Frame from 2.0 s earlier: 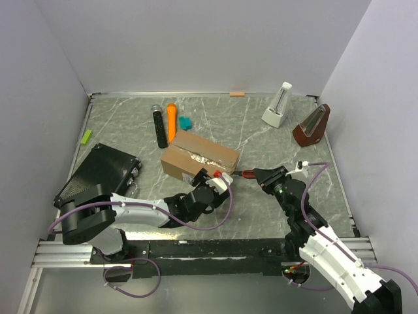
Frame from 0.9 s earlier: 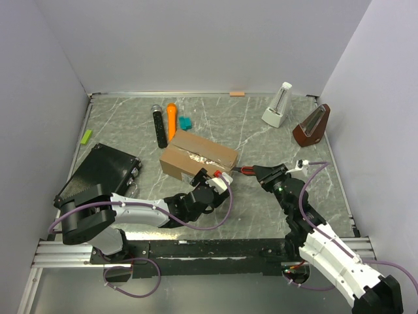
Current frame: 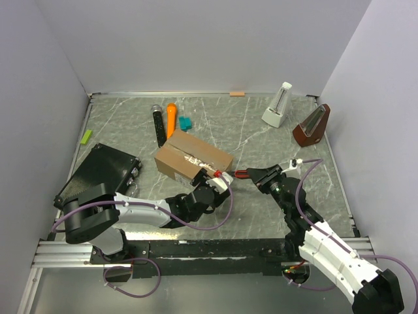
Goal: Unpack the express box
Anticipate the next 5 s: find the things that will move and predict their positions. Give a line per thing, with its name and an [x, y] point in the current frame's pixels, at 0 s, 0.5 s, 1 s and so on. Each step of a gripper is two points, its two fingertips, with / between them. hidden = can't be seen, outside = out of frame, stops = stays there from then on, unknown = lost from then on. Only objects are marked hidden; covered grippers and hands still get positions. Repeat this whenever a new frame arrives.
black microphone: [159, 126] [158, 126] [157, 126] [157, 126] [155, 127] [151, 128] [148, 129] [145, 129] stops
robot's left gripper: [207, 174]/[222, 187] [194, 169]/[213, 180] [203, 168]/[221, 180] [205, 170]/[221, 182] [200, 168]/[214, 176] [197, 167]/[211, 174] [198, 168]/[216, 178] [204, 171]/[208, 174] [204, 172]/[204, 172] [182, 158]/[202, 162] [147, 140]/[164, 135]
robot's right gripper: [247, 170]/[249, 172] [248, 170]/[250, 171] [249, 169]/[251, 171] [248, 169]/[250, 170] [248, 170]/[251, 172] [248, 172]/[251, 173] [249, 171]/[251, 173] [249, 171]/[251, 173] [249, 171]/[251, 173] [244, 171]/[247, 172] [238, 167]/[241, 168]

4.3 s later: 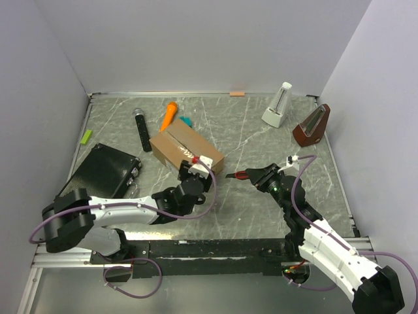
brown cardboard box: [187, 155] [187, 155] [187, 155] [190, 160] [193, 168] [194, 172] [194, 174] stops
red and black utility knife: [248, 175] [243, 174] [239, 174] [235, 169] [236, 166] [237, 167] [237, 169] [232, 173] [227, 173] stops
robot's left gripper: [192, 164]/[207, 170] [150, 142]/[169, 139] [144, 131]/[154, 126] [161, 135]/[167, 132] [160, 145]/[166, 141] [153, 158]/[164, 151] [176, 143]/[188, 144] [218, 172]/[223, 183] [223, 182]/[226, 192] [225, 189]/[225, 190] [224, 192]/[224, 193]
robot's right gripper: [247, 170]/[249, 171] [240, 168]/[243, 169] [237, 170]/[239, 171] [231, 164]/[234, 165] [231, 161]/[234, 162] [241, 160]/[244, 161] [239, 164]/[242, 164] [221, 174]/[223, 173] [218, 170]/[220, 168] [217, 170]/[218, 168] [213, 174]/[214, 172]

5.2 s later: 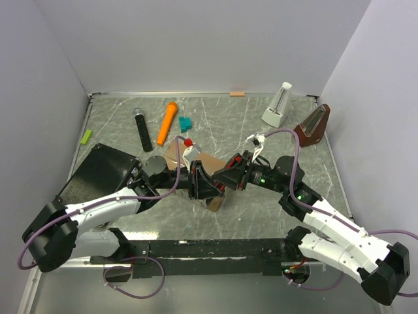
brown cardboard box: [194, 175] [194, 175] [194, 175] [194, 174] [196, 171] [197, 167] [197, 165] stops
red and black utility knife: [225, 176] [236, 177] [247, 178] [252, 178] [253, 174] [256, 167] [254, 165] [253, 166] [252, 167] [256, 162] [253, 153]
robot's left gripper: [224, 192]/[224, 194] [196, 162]/[211, 176] [183, 171]/[199, 189] [196, 183]/[206, 205] [208, 179]/[217, 199] [211, 168]/[224, 186] [211, 167]/[224, 185] [210, 165]/[224, 183] [206, 161]/[221, 177] stops
robot's right gripper: [212, 175]/[214, 173] [236, 168]/[239, 168] [251, 169]/[254, 171] [252, 169]/[255, 171] [254, 165]/[257, 168] [260, 156]/[262, 159] [258, 153]/[261, 155] [255, 153]/[257, 155] [253, 159]/[255, 161] [261, 154]/[263, 156] [256, 144]/[258, 146]

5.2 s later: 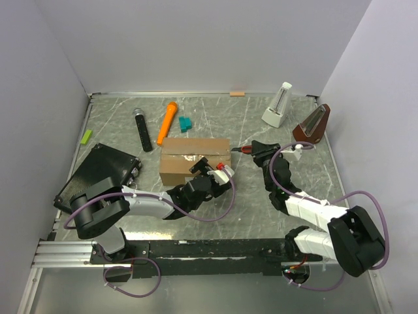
brown cardboard box: [195, 162] [195, 162] [195, 162] [195, 162] [195, 162] [195, 162] [195, 163] [197, 174] [208, 173] stops
red and black utility knife: [251, 150] [249, 153] [249, 145] [249, 131] [249, 114] [240, 127] [221, 128] [222, 149] [232, 163] [236, 169] [240, 163]
robot's left gripper: [206, 162]/[222, 178] [206, 162]/[222, 178] [199, 158]/[217, 172] [190, 170]/[211, 180] [169, 174]/[184, 172] [180, 193]/[186, 192] [189, 199]/[193, 199] [178, 197]/[184, 196] [176, 181]/[185, 181] [177, 167]/[187, 166] [169, 132]/[186, 128]
robot's right gripper: [255, 141]/[257, 143] [251, 143]/[253, 145] [253, 144]/[255, 146] [245, 124]/[248, 126] [252, 104]/[256, 106] [238, 118]/[242, 118] [214, 121]/[218, 121] [214, 146]/[218, 145] [226, 162]/[230, 161] [231, 170]/[235, 169] [234, 156]/[238, 155]

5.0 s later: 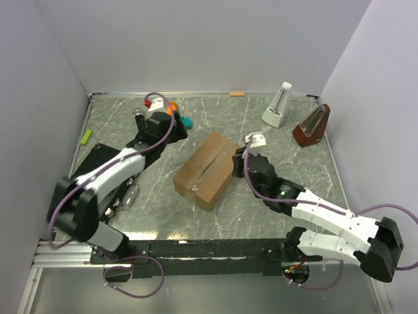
red and black utility knife: [240, 164] [242, 134] [230, 132] [234, 148] [233, 163] [235, 172] [244, 173] [250, 167] [238, 173] [231, 174] [232, 172]
robot's left gripper: [169, 132]/[186, 128] [173, 176]/[181, 174] [184, 205]/[186, 205] [177, 198]/[184, 197] [159, 184]/[168, 181] [159, 156]/[169, 152] [147, 166]/[167, 159] [156, 149]/[174, 144] [210, 168]/[216, 176] [222, 175]/[225, 185] [225, 183]/[225, 183]
robot's right gripper: [234, 156]/[239, 155] [249, 116]/[254, 116] [232, 123]/[236, 122] [234, 141]/[238, 140] [236, 159]/[241, 158] [240, 168]/[244, 168] [243, 168]/[248, 168] [248, 162]/[253, 161] [226, 171]/[229, 169] [220, 169]/[222, 167] [220, 168]/[221, 166]

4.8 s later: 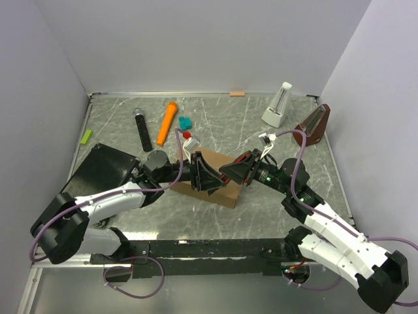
red and black utility knife: [231, 172] [234, 172] [237, 173] [248, 175] [258, 180] [248, 183] [248, 178] [255, 172] [256, 167] [258, 165] [260, 164]
robot's left gripper: [225, 180]/[226, 184] [225, 183]/[225, 184] [224, 186]/[224, 187] [192, 149]/[207, 156] [160, 165]/[180, 163] [159, 170]/[178, 166] [156, 174]/[174, 169] [159, 149]/[182, 151] [198, 168]/[210, 190] [203, 174]/[211, 195] [215, 177]/[221, 198]
robot's right gripper: [220, 168]/[221, 166] [219, 169]/[221, 167] [217, 170]/[218, 168] [246, 162]/[250, 162] [256, 172]/[261, 172] [245, 181]/[249, 180] [240, 176]/[244, 176] [253, 165]/[258, 165] [252, 160]/[256, 161] [259, 159]/[262, 160] [262, 153]/[264, 155]

